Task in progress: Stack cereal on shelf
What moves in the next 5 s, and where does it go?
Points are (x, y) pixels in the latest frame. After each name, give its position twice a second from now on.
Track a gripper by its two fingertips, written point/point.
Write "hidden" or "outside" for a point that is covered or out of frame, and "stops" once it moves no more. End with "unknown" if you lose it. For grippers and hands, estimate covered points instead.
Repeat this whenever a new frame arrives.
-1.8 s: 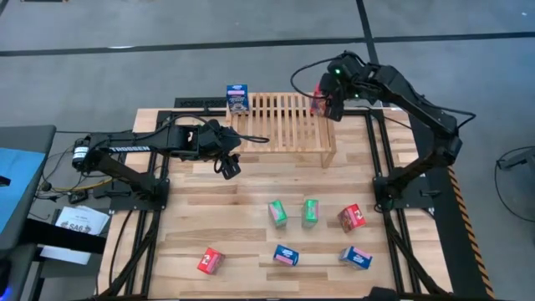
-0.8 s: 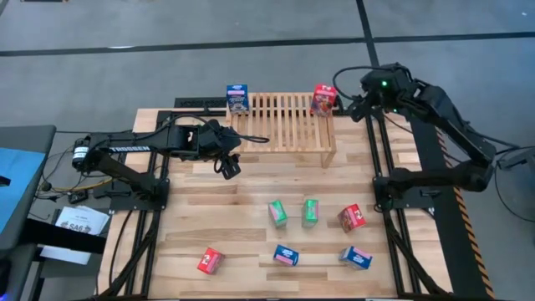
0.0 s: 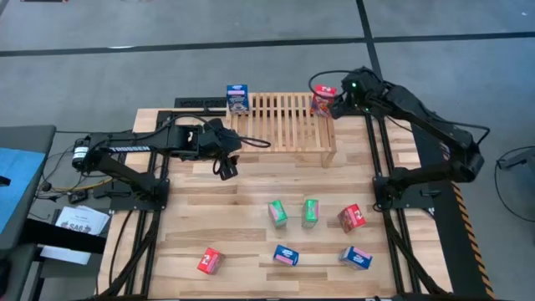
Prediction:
robot's right gripper: (335, 100)/(348, 94) (332, 96)/(344, 89) (334, 95)/(346, 88) (344, 98)/(356, 92) (336, 136)/(346, 130) (318, 172)/(329, 166) (304, 192)/(315, 187) (310, 201)/(323, 199) (307, 209)/(321, 206) stops

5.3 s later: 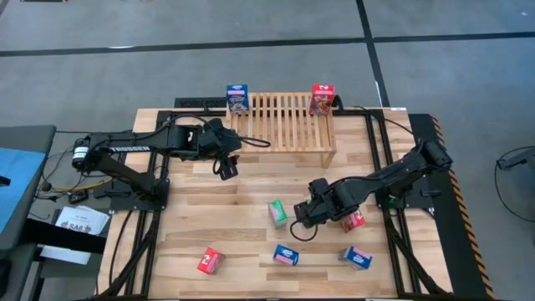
green cereal box: (310, 213) hidden hidden (304, 209) (297, 182) (293, 137) (285, 102) stops
robot's right gripper: (304, 212)/(323, 207) (305, 215)/(321, 210) (308, 216)/(319, 211) (307, 213)/(316, 208) (299, 186)/(306, 178) (296, 142)/(300, 132) (291, 105)/(292, 93) (286, 107)/(287, 96) (289, 107)/(290, 95) (286, 112)/(286, 101) (286, 112)/(286, 100)

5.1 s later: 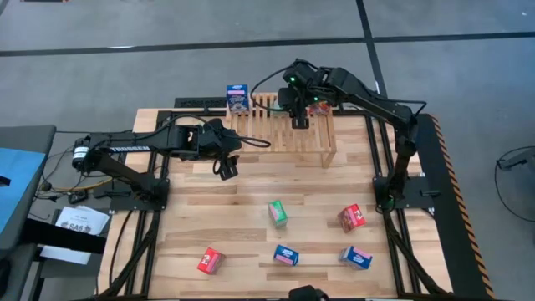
robot's right gripper: (286, 112)/(286, 99) (283, 108)/(283, 93) (283, 104)/(284, 88) (286, 107)/(289, 91) (313, 127)/(319, 113) (324, 160)/(334, 148) (343, 188)/(357, 181) (347, 209)/(361, 203) (348, 217)/(362, 211) (347, 217)/(361, 212) (348, 217)/(368, 209)

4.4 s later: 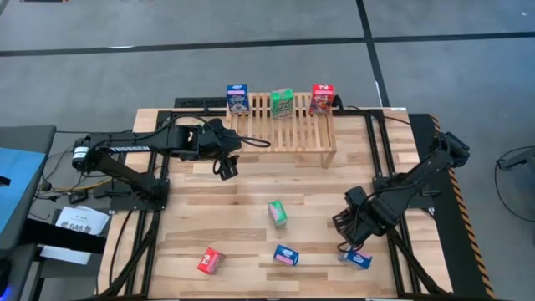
red cereal box: hidden hidden (351, 218) hidden hidden hidden (336, 194) (332, 167) (329, 141) (325, 115) (324, 116)
robot's right gripper: (346, 218)/(361, 212) (349, 217)/(367, 210) (348, 217)/(368, 209) (346, 218)/(364, 211) (348, 218)/(361, 212) (348, 216)/(358, 211) (341, 191)/(348, 182) (335, 141)/(338, 130) (331, 115)/(333, 102) (332, 121)/(331, 108) (328, 125)/(327, 112)

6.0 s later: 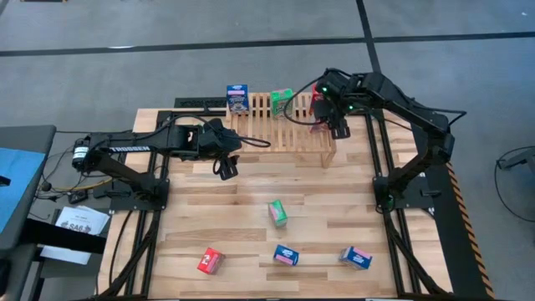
robot's right gripper: (326, 124)/(324, 108) (326, 119)/(325, 103) (328, 111)/(328, 94) (327, 127)/(329, 111) (329, 147)/(332, 132) (323, 161)/(325, 147) (328, 169)/(330, 156) (330, 171)/(332, 158) stops

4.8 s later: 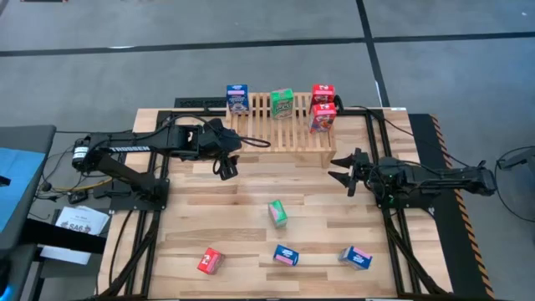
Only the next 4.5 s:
robot's left gripper: (235, 141)/(239, 154) (242, 138)/(246, 151) (256, 153)/(255, 168) (265, 178)/(260, 192) (273, 195)/(265, 206) (280, 198)/(269, 211) (285, 200)/(273, 214) (284, 203)/(272, 216) (286, 202)/(274, 215) (283, 202)/(275, 212)

